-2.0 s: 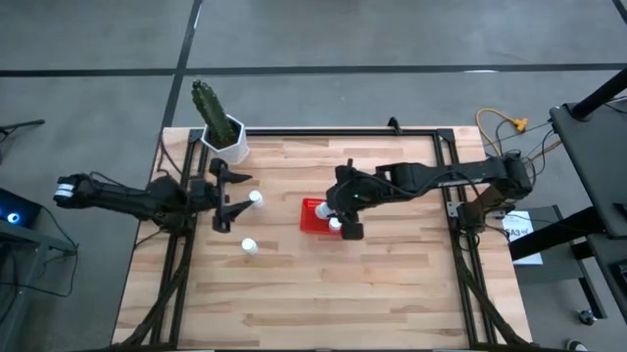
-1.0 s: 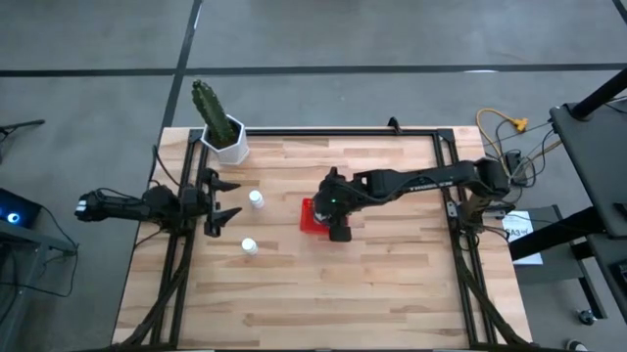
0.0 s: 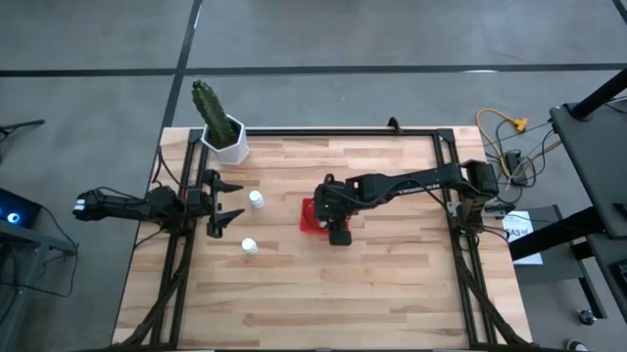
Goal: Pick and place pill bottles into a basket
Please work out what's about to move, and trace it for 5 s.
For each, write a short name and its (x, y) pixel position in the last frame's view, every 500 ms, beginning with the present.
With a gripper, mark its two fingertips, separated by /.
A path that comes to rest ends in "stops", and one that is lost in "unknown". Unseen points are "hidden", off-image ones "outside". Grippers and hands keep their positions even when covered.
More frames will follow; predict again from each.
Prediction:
robot's right gripper: (325, 225)/(325, 217) (326, 225)/(326, 217) (329, 227)/(328, 219) (329, 229)/(328, 217) (326, 225)/(325, 215) (323, 233)/(322, 229) (353, 224)/(353, 224) (389, 219)/(389, 219) (433, 215)/(433, 215) (450, 203)/(450, 203) (402, 187)/(402, 187)

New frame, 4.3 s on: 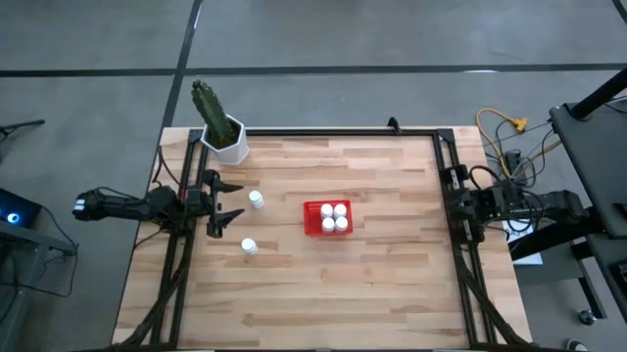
robot's left gripper: (244, 190)/(246, 209) (244, 190)/(246, 210) (244, 190)/(246, 209) (245, 190)/(246, 210) (247, 194)/(249, 213) (252, 197)/(252, 217) (267, 214)/(262, 234) (265, 240)/(258, 259) (260, 244)/(255, 262) (257, 242)/(252, 260) (255, 242)/(252, 254)
robot's right gripper: (445, 205)/(445, 205) (414, 198)/(414, 198) (401, 193)/(401, 193) (401, 207)/(401, 207) (395, 211)/(395, 211) stops

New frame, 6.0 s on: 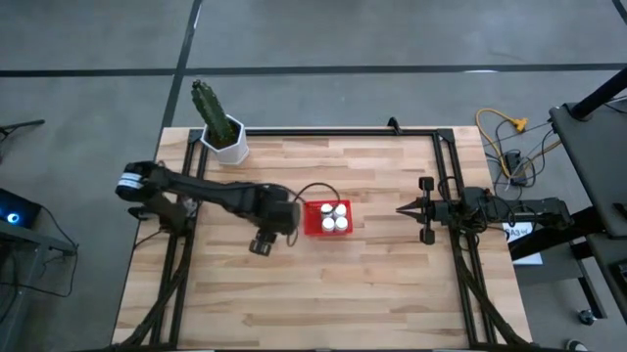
robot's left gripper: (280, 224)/(276, 234) (310, 219)/(305, 229) (315, 220)/(310, 229) (318, 220)/(313, 229) (317, 222)/(312, 231) (317, 223)/(313, 232) (318, 223)/(313, 233) (317, 225)/(314, 231) (317, 220)/(314, 226) (296, 208)/(294, 215) (279, 202)/(277, 208)

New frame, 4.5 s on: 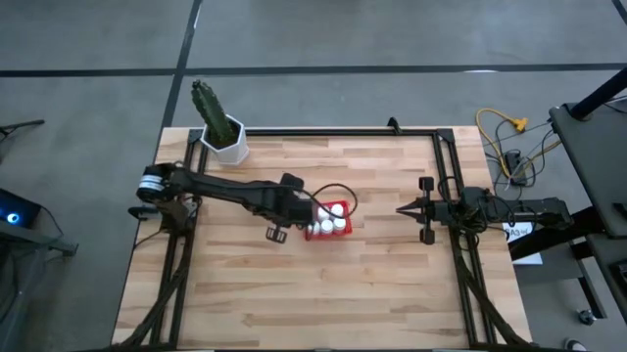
white pill bottle: hidden hidden hidden hidden (257, 199) (257, 199) (257, 199) (257, 199) (263, 200) (276, 205) (289, 211)
robot's left gripper: (295, 206)/(293, 213) (279, 202)/(277, 208) (276, 202)/(272, 216) (268, 195)/(264, 209) (268, 186)/(265, 200) (263, 190)/(261, 203) (260, 193)/(258, 206) (262, 194)/(261, 201) (266, 195)/(265, 202) (284, 205)/(283, 213) (293, 207)/(291, 215)

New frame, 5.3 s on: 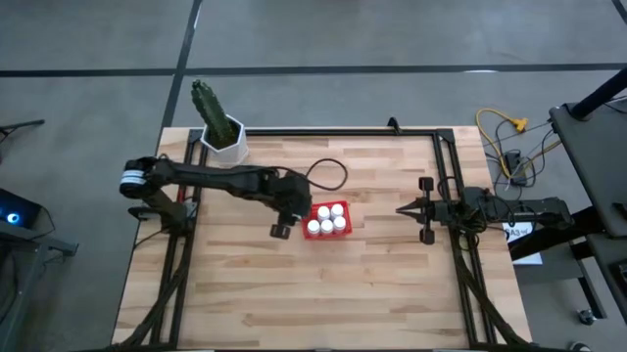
white pill bottle: (297, 210) (309, 214) stops
robot's left gripper: (302, 209)/(300, 217) (317, 211)/(315, 219) (320, 210)/(317, 219) (319, 208)/(317, 216) (318, 208)/(316, 217) (319, 207)/(316, 217) (322, 209)/(319, 220) (306, 205)/(305, 217) (270, 189)/(271, 202) (239, 184)/(240, 196) (245, 194)/(245, 206)

